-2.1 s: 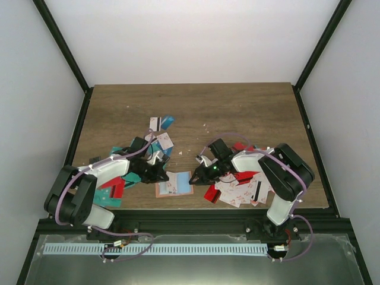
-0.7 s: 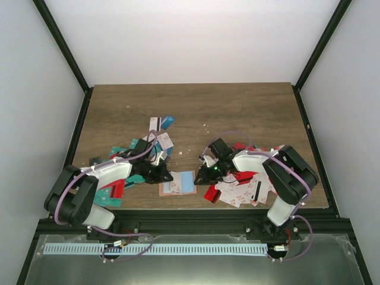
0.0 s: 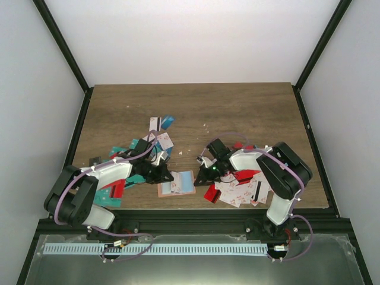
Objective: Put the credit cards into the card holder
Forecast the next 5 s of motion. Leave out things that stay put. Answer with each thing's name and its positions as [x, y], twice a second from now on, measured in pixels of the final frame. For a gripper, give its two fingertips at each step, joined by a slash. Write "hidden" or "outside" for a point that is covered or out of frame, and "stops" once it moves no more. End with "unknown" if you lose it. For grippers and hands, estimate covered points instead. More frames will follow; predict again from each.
white floral credit card: [176, 182] [178, 183] [180, 183] [181, 182] [182, 181] [182, 181] [180, 180] [183, 180] stops
robot's left gripper: [173, 179]/[173, 179] [174, 181]/[174, 181] [176, 181]/[176, 181] [177, 181]/[177, 181] [178, 180]/[178, 179] [179, 179]/[179, 179] [175, 177]/[175, 177] [179, 179]/[179, 178] [176, 178]/[181, 176] [175, 177]/[178, 177] [179, 180]/[179, 180]

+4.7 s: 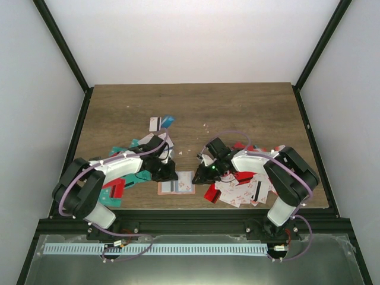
white floral credit card: [185, 182] [185, 182] [185, 182] [185, 182] [185, 182] [185, 182] [185, 182] [185, 182] [183, 181] [175, 181] [168, 182]
robot's left gripper: [177, 179]/[178, 179] [178, 182]/[179, 182] [178, 183]/[178, 183] [178, 183]/[179, 183] [178, 183]/[179, 183] [178, 183]/[179, 183] [178, 183]/[179, 183] [178, 183]/[179, 183] [178, 183]/[179, 183] [173, 180]/[174, 180] [157, 170]/[160, 169]
robot's right gripper: [193, 183]/[196, 183] [189, 181]/[193, 182] [188, 181]/[193, 182] [189, 181]/[193, 182] [188, 180]/[192, 180] [188, 181]/[192, 181] [188, 181]/[193, 182] [188, 181]/[192, 182] [185, 183]/[189, 184] [184, 182]/[187, 183] [157, 179]/[164, 178]

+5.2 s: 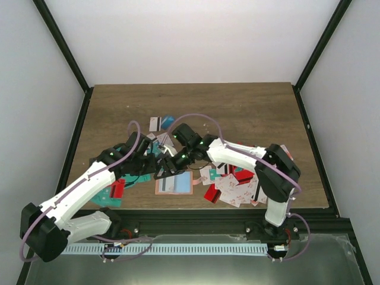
white floral credit card: [226, 183] [226, 183] [226, 183] [226, 183] [226, 183] [225, 184] [225, 184] [221, 184] [221, 183] [223, 181] [222, 167]
robot's left gripper: [153, 167]/[157, 166] [170, 168]/[175, 168] [207, 175]/[212, 176] [217, 168]/[228, 172] [211, 181]/[214, 183] [215, 187]/[216, 187] [215, 188]/[215, 188] [211, 190]/[211, 190] [213, 190]/[213, 190] [213, 187]/[213, 187] [203, 149]/[207, 150]
robot's right gripper: [155, 178]/[162, 176] [187, 164]/[201, 163] [230, 182]/[248, 190] [239, 174]/[258, 188] [228, 171]/[244, 181] [225, 173]/[239, 181] [224, 175]/[235, 182] [223, 175]/[230, 179] [219, 185]/[222, 187] [222, 187]/[223, 187] [222, 170]/[223, 170]

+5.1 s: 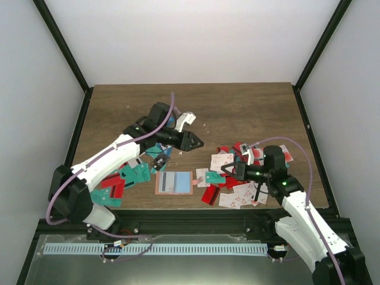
white floral credit card: [222, 163] [218, 160] [217, 161] [218, 161] [218, 162] [216, 165] [214, 168] [213, 168] [211, 167] stops
robot's left gripper: [198, 143]/[203, 145] [200, 146]/[206, 150] [207, 152]/[213, 154] [208, 153]/[214, 155] [209, 153]/[213, 154] [212, 157]/[214, 158] [211, 160]/[213, 162] [212, 159]/[214, 162] [217, 163]/[218, 165] [220, 160]/[221, 161] [218, 154]/[220, 156]
robot's right gripper: [222, 168]/[222, 168] [219, 166]/[219, 166] [218, 167]/[218, 167] [218, 168]/[218, 168] [219, 167]/[219, 167] [218, 170]/[218, 170] [217, 173]/[217, 173] [215, 172]/[215, 172] [213, 172]/[213, 172] stops

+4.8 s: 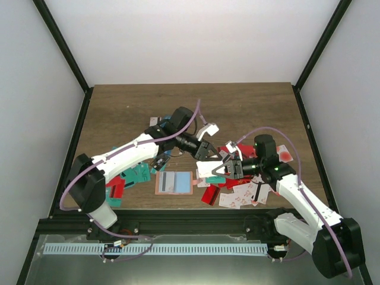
white floral credit card: [210, 168] [210, 167] [209, 167] [212, 167] [218, 159] [208, 146] [207, 136] [207, 130] [205, 134] [198, 135] [195, 137]
robot's left gripper: [219, 157]/[221, 159] [217, 155]/[219, 156] [217, 157]/[217, 157] [220, 154]/[220, 154] [223, 148]/[223, 148] [209, 133]/[209, 133] [207, 123]/[207, 123] [206, 117]/[206, 117] [189, 122]/[194, 121] [192, 135]/[193, 135] [192, 136]/[192, 136]
robot's right gripper: [212, 172]/[212, 172] [212, 172]/[212, 172] [212, 173]/[212, 173] [214, 169]/[217, 170] [218, 170]/[231, 175] [211, 161]/[218, 164] [209, 145]/[212, 148] [208, 129]/[208, 130] [207, 136]/[207, 136] [199, 134]/[199, 134] [197, 137]/[197, 137]

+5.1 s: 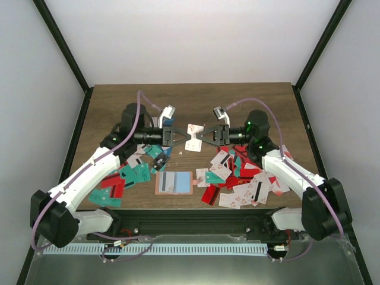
white floral credit card: [194, 138] [172, 165] [169, 176] [170, 181] [171, 181] [173, 181] [175, 181] [178, 181] [180, 182] [183, 182] [183, 183]
robot's left gripper: [190, 137]/[191, 137] [170, 163]/[170, 163] [166, 178]/[167, 178] [168, 181]/[168, 181] [170, 180]/[170, 180] [171, 180]/[171, 180] [173, 179]/[174, 179] [176, 180]/[176, 180] [178, 181]/[178, 181] [181, 182]/[181, 182] [178, 184]/[184, 183]
robot's right gripper: [197, 136]/[196, 137] [189, 156]/[195, 158] [186, 174]/[191, 175] [188, 177]/[191, 178] [191, 184]/[194, 184] stops

